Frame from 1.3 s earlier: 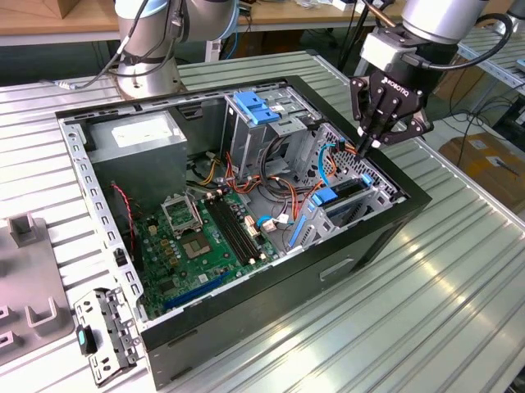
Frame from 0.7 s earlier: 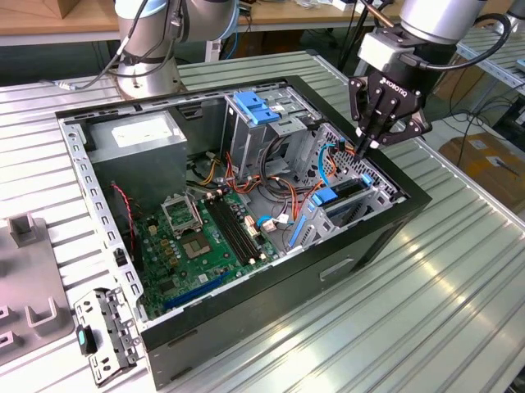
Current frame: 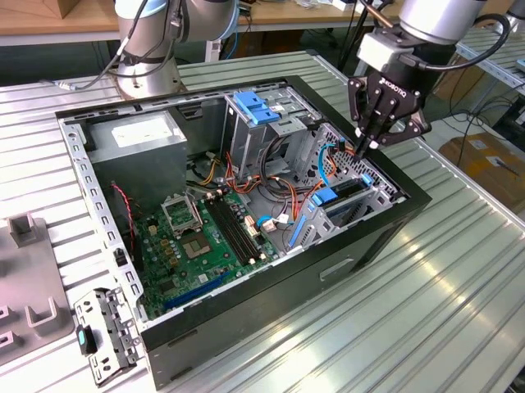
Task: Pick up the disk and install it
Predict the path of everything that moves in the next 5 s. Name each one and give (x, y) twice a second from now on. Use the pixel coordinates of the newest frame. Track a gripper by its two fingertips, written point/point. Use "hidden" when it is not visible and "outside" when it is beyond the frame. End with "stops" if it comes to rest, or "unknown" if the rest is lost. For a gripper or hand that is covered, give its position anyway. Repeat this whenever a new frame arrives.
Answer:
multicolored power cable with black connector: (347, 151) (345, 155) (344, 158) (344, 159) (344, 160) (344, 160) (344, 160) (344, 161) (343, 162) (342, 164) (341, 166)
gripper: (361, 151)/(364, 154) (364, 157)/(367, 160) (360, 162)/(363, 164) (359, 163)/(362, 166) (359, 163)/(362, 166) (359, 163)/(363, 166) (360, 164)/(363, 167) (360, 164)/(363, 167) (361, 165)/(364, 168) (358, 168)/(361, 171) (356, 172)/(359, 175)

